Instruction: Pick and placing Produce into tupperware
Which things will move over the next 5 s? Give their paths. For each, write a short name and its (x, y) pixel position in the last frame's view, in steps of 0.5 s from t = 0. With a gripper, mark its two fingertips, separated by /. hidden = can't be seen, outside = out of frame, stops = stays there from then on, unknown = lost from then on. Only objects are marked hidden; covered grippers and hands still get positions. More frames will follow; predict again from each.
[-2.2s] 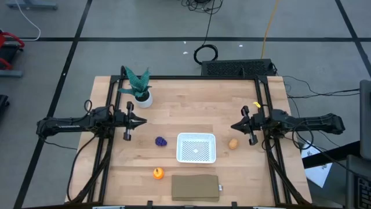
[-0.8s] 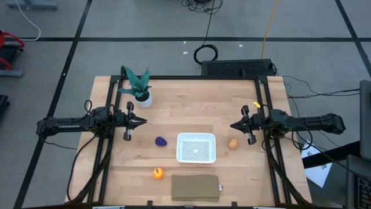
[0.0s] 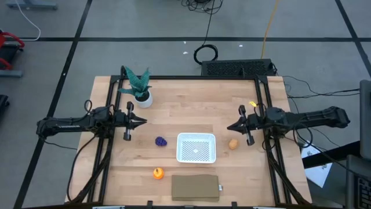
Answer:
robot's right gripper: (228, 126)/(228, 126) (229, 125)/(229, 125) (230, 128)/(230, 128) (234, 129)/(234, 129) (237, 134)/(237, 134) (236, 135)/(236, 135) (234, 135)/(234, 134) (234, 138)/(234, 131) (232, 139)/(231, 131) (234, 143)/(234, 135) (236, 143)/(235, 135)

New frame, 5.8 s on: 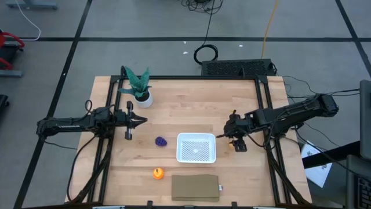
robot's right gripper: (229, 143)/(227, 133) (229, 147)/(227, 136) (230, 149)/(228, 137) (233, 149)/(230, 138) (233, 150)/(230, 139) (233, 150)/(228, 141) (232, 150)/(229, 142) (231, 149)/(228, 142) (231, 148)/(229, 141) stops

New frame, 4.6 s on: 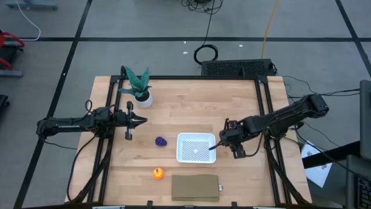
robot's right gripper: (230, 147)/(228, 140) (230, 146)/(228, 138) (232, 143)/(232, 135) (229, 139)/(228, 131) (223, 137)/(223, 129) (217, 135)/(217, 128) (206, 135)/(205, 127) (202, 133)/(201, 125) (198, 137)/(198, 129) (199, 141)/(198, 133) (201, 146)/(200, 138)

